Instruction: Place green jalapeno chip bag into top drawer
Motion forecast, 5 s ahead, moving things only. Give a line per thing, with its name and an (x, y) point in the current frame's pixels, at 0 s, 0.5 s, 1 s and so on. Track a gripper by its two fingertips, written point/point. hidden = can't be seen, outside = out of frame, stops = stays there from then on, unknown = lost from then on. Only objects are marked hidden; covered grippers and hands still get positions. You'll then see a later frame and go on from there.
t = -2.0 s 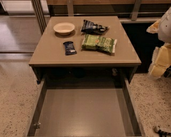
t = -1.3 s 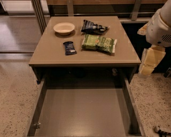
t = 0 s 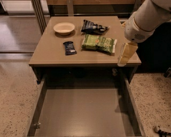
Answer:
robot gripper with yellow fingers: (122, 26)/(121, 65) (116, 26)/(116, 64) (111, 27)/(112, 63) (104, 30)/(107, 63) (98, 34)/(103, 65) (97, 34)/(101, 65) (97, 32)/(102, 62) (97, 30)/(102, 59) (96, 32)/(102, 59) (96, 35)/(101, 58) (96, 39)/(99, 53)

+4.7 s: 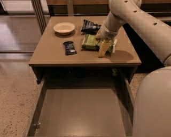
green jalapeno chip bag: (99, 44) (99, 43) (98, 43) (98, 42) (98, 42) (98, 38) (97, 33) (97, 37) (96, 46) (95, 47) (95, 48)
robot gripper with yellow fingers: (96, 37)/(100, 57) (96, 40)/(99, 50) (96, 40)/(98, 48) (96, 40)/(98, 47) (96, 40)/(98, 47) (97, 33)/(98, 40) (97, 26)/(99, 33) (97, 30)/(98, 36) (96, 39)/(98, 46) (96, 40)/(98, 47) (96, 41)/(98, 48)

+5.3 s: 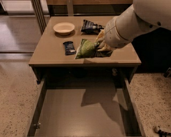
green jalapeno chip bag: (94, 50) (93, 58) (92, 68) (92, 71) (91, 79) (91, 89) (91, 96) (91, 96) (92, 99) (93, 101) (94, 102)
robot gripper with yellow fingers: (95, 43)/(98, 50) (95, 51)/(97, 59) (94, 63)/(96, 70) (94, 66)/(96, 73) (93, 75)/(96, 82) (92, 84)/(95, 92) (92, 92)/(95, 99) (92, 92)/(94, 99) (92, 94)/(94, 102) (92, 96)/(94, 103) (92, 97)/(95, 104)

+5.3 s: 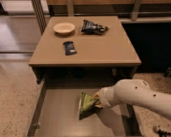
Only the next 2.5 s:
robot gripper with yellow fingers: (93, 98)/(95, 105) (93, 96)/(95, 107) (92, 94)/(96, 110) (92, 91)/(98, 114) (92, 84)/(102, 120) (100, 77)/(109, 115)

